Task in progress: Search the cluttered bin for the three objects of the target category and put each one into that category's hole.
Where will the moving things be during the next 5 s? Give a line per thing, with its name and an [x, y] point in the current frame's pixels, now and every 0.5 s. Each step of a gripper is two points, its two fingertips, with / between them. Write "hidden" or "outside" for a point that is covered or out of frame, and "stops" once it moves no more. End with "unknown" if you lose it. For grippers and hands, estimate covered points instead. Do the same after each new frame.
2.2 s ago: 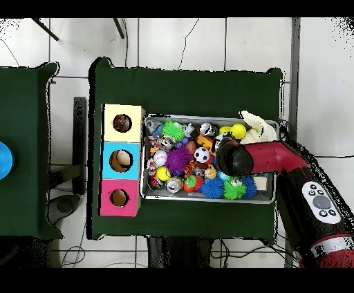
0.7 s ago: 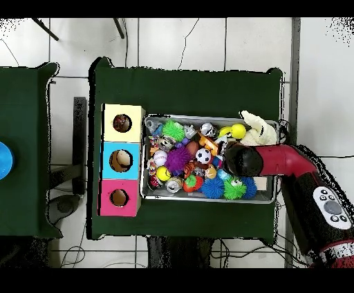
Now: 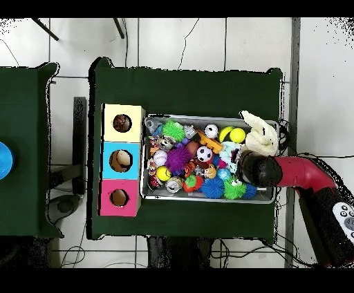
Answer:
light blue cloth: [232, 157] [233, 159] [233, 162] [232, 162] [232, 163] [231, 165] [227, 167] [220, 167] [212, 167] [201, 165] [191, 165]
gripper: [236, 153]/[246, 156] [235, 162]/[244, 165] [233, 162]/[242, 164] [232, 162]/[232, 162] [233, 161]/[233, 161] [234, 167]/[234, 167] [230, 166]/[230, 166] [222, 164]/[222, 164] [213, 164]/[213, 164] [203, 164]/[203, 164] [196, 163]/[196, 163]

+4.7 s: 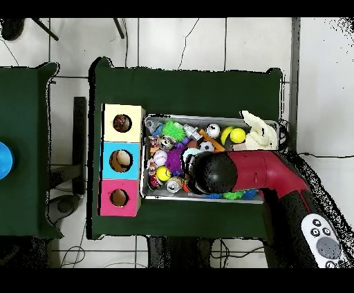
light blue cloth: [196, 165] [188, 166] [175, 168] [169, 169] [167, 172] [167, 174] stops
gripper: [201, 163]/[201, 163] [193, 165]/[193, 165] [181, 167]/[181, 167] [174, 169]/[174, 169] [169, 175]/[175, 176] [167, 175]/[179, 177] [172, 177]/[184, 179] [188, 181]/[200, 184] [202, 181]/[212, 183] [214, 181]/[224, 184] [220, 179]/[229, 182]

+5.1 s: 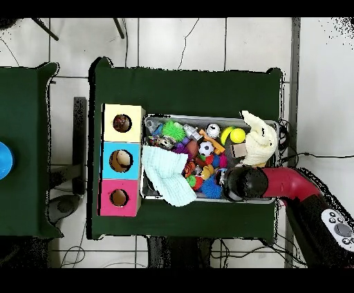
gripper: [220, 178]/[230, 181] [221, 175]/[231, 177] [222, 173]/[232, 176] [219, 171]/[229, 173] [214, 158]/[224, 160] [208, 156]/[218, 157] [209, 155]/[218, 157] [219, 154]/[228, 156] [228, 155]/[238, 158] [226, 165]/[236, 167] [223, 170]/[233, 171]

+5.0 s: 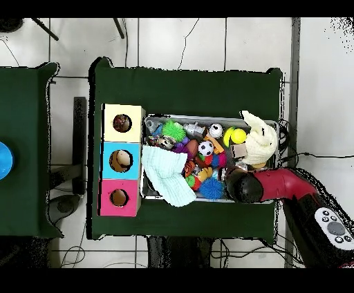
blue globe ball: hidden hidden hidden [218, 180] [222, 176] [228, 170] stops
gripper: [224, 169]/[234, 170] [223, 170]/[233, 171] [222, 172]/[232, 174] [222, 177]/[233, 178] [220, 187]/[230, 188] [215, 196]/[226, 197] [215, 196]/[225, 197] [217, 193]/[227, 194] [219, 191]/[228, 193] [221, 192]/[231, 195] [220, 187]/[231, 191]

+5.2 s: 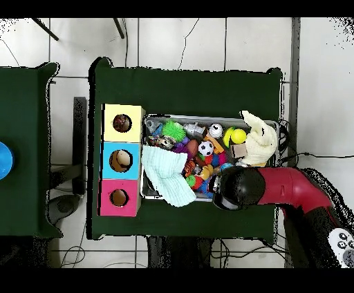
gripper: [217, 185]/[228, 189] [212, 173]/[222, 176] [212, 163]/[222, 166] [213, 158]/[223, 162] [215, 145]/[226, 148] [219, 108]/[230, 112] [221, 91]/[231, 95] [222, 84]/[233, 88] [227, 84]/[238, 86] [231, 84]/[242, 86] [234, 91]/[245, 93]

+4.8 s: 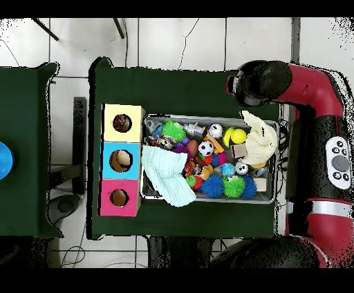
gripper: [233, 87]/[245, 88] [232, 100]/[244, 101] [228, 109]/[240, 109] [232, 110]/[244, 112] [235, 122]/[246, 123] [237, 126]/[247, 128] [241, 130]/[251, 132] [243, 133]/[253, 135] [247, 137]/[257, 138] [253, 136]/[263, 137] [258, 133]/[268, 134]

